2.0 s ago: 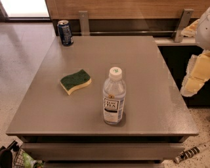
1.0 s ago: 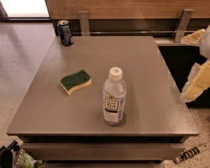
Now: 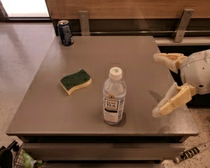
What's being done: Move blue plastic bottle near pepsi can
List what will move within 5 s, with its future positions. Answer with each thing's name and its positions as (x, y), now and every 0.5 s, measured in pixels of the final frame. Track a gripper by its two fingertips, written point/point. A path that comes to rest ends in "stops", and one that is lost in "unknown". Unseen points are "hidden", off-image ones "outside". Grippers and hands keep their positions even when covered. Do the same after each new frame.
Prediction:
clear plastic tea bottle: (114, 97) (114, 97) (114, 97) (114, 97) (114, 97) (114, 97) (114, 97) (113, 96) (113, 96) (117, 84) (124, 57)
robot gripper: (154, 57)/(155, 114) (145, 64)/(142, 120) (140, 64)/(136, 121) (136, 67)/(131, 123) (128, 72)/(121, 125) (124, 76)/(116, 122) (117, 87)/(109, 111) (116, 89)/(106, 108) (114, 91)/(105, 108) (119, 79)/(110, 96) (126, 53)/(116, 69)

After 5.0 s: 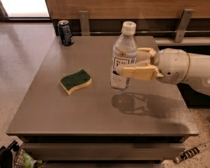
clear plastic tea bottle: (124, 57) (118, 25) (109, 1) (98, 0) (92, 2) (88, 13) (86, 22) (82, 29) (81, 32) stops
robot gripper: (126, 53)/(116, 69) (119, 21)/(111, 34) (109, 0)/(101, 7) (99, 0)/(92, 2) (91, 0)/(83, 1) (87, 10)/(80, 15) (86, 20)/(78, 26) (83, 26)/(75, 32) (81, 30)/(74, 36) stops

